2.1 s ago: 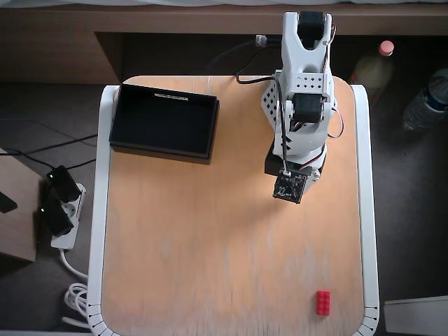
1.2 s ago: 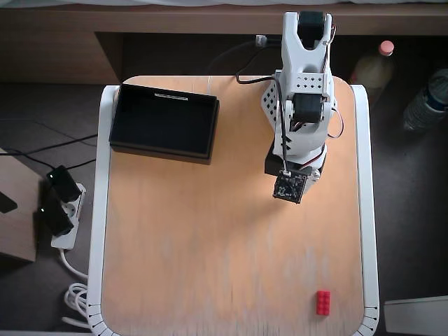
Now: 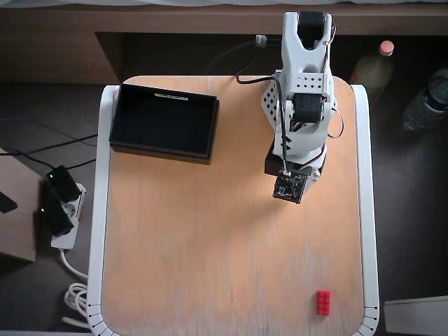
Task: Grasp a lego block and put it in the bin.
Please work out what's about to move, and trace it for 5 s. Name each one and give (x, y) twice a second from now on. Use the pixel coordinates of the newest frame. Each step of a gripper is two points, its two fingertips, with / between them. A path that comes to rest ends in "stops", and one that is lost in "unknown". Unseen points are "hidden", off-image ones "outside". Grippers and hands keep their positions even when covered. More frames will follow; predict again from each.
gripper: (306, 253)/(306, 253) (306, 253)/(306, 253) (306, 253)/(306, 253) (305, 260)/(305, 260) (305, 288)/(305, 287) (316, 330)/(316, 330) outside outside outside outside outside

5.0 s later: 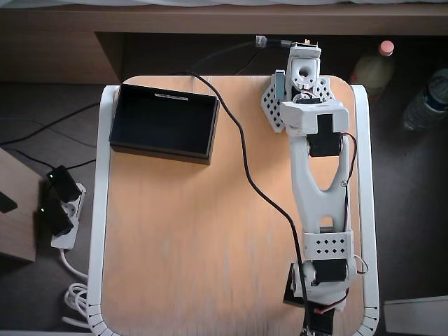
red lego block: hidden hidden hidden hidden hidden hidden (163, 171) (151, 128) (157, 118) (161, 119) (167, 124)
gripper: outside outside outside outside outside (219, 315)/(218, 312) (78, 197)/(81, 197) (51, 128)/(55, 129) (62, 117)/(66, 118) (72, 117)/(77, 118) (70, 114)/(79, 117)

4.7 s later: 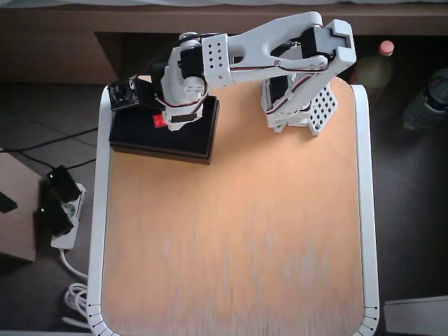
red lego block: (163, 120) (170, 128) (174, 132) stops
gripper: (72, 117)/(76, 118) (69, 109)/(77, 113) (103, 148)/(104, 149) (200, 208)/(200, 208) (296, 246)/(296, 247) (303, 251)/(303, 251) stops

